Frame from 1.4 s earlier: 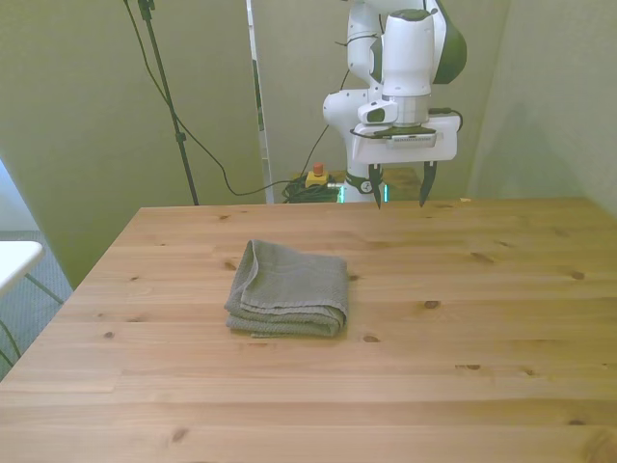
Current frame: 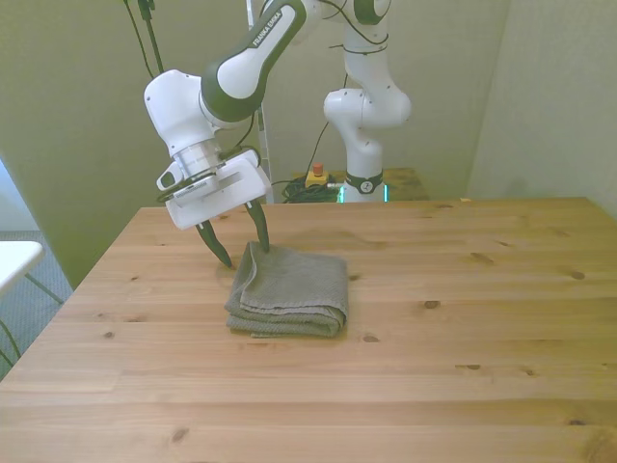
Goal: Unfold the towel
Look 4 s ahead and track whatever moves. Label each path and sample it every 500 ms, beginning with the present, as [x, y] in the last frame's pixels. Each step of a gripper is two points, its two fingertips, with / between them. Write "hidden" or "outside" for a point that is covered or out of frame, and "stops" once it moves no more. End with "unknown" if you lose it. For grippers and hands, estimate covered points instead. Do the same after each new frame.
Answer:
gray towel: [288, 291] [289, 292] [289, 293] [290, 293] [297, 286] [336, 290] [347, 293] [349, 296] [351, 298]
gripper: [230, 261]/[265, 248] [240, 268]/[274, 252] [245, 262]/[265, 252] [252, 258]/[257, 256] [285, 223]/[285, 223] [388, 223]/[388, 223] [446, 248]/[446, 248] [443, 256]/[449, 251] [404, 242]/[431, 235]

